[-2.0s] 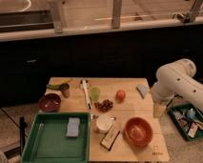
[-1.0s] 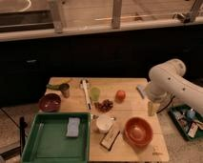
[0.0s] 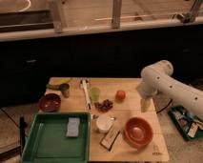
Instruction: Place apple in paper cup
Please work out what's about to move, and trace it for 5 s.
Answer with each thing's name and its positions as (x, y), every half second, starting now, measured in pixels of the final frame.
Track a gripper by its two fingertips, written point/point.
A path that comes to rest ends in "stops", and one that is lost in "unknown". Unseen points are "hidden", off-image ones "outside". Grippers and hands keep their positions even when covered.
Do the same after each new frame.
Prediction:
robot's right gripper: (143, 111)/(137, 91) (141, 109)/(135, 90) (139, 108)/(133, 89) (138, 107)/(131, 89) (136, 105)/(128, 88) (134, 104)/(125, 87) (132, 103)/(122, 87) (131, 103)/(120, 87) (130, 103)/(118, 88) (129, 103)/(117, 89) (129, 103)/(116, 90)

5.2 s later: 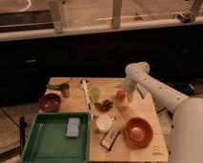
red apple: (121, 95) (121, 95) (121, 95) (121, 96) (121, 96) (122, 96) (122, 95) (120, 95) (118, 96) (115, 100) (112, 105)
robot's right gripper: (129, 103)/(115, 90) (128, 104)/(115, 90) (127, 103)/(115, 91) (124, 102)/(116, 94) (122, 99)/(119, 96) (121, 98)/(119, 95) (121, 96)/(119, 94) (119, 97)/(117, 95) (116, 99)/(114, 98) (114, 102)/(112, 101) (110, 108)/(108, 106)

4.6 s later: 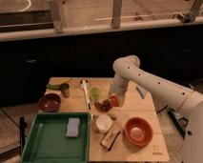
red apple: (115, 101) (112, 106) (108, 110) (105, 113) (103, 115) (101, 117) (99, 121) (99, 121) (101, 117) (100, 119) (99, 120)
white paper cup: (104, 124) (104, 124) (103, 125) (101, 128) (100, 131) (98, 133) (97, 137) (97, 137) (96, 134) stops
robot's right gripper: (114, 103)/(111, 102) (109, 109)/(107, 108) (107, 112)/(104, 111) (102, 115)/(99, 114) (101, 118)/(97, 117) (100, 122)/(96, 121) (96, 125)/(93, 123) (96, 123)/(94, 123) (98, 120)/(96, 119) (97, 119)/(96, 119) (96, 122)/(95, 121)

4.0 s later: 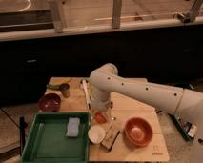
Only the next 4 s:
red apple: (101, 117) (100, 119) (99, 120) (98, 121) (97, 123) (96, 124) (95, 125) stops
robot's right gripper: (98, 120)/(96, 119) (97, 119)/(96, 119) (96, 122)/(95, 121) (96, 124)/(94, 124) (94, 127)/(90, 126) (95, 128)/(89, 127) (95, 129)/(88, 127) (98, 130)/(86, 127) (105, 131)/(80, 125)

